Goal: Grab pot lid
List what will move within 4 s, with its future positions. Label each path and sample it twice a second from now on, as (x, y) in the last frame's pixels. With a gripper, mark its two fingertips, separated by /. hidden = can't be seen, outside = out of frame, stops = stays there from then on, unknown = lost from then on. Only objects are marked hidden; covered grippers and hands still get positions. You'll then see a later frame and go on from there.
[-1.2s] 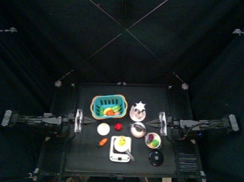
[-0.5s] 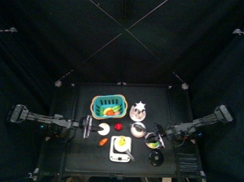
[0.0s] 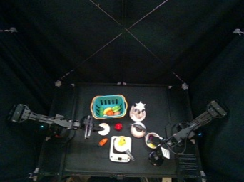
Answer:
robot's right gripper: (154, 155)/(154, 155) (154, 156)/(154, 156) (155, 156)/(156, 156) (155, 161)/(157, 155) (156, 163)/(158, 156) (155, 163)/(158, 156) (156, 162)/(159, 154) stops

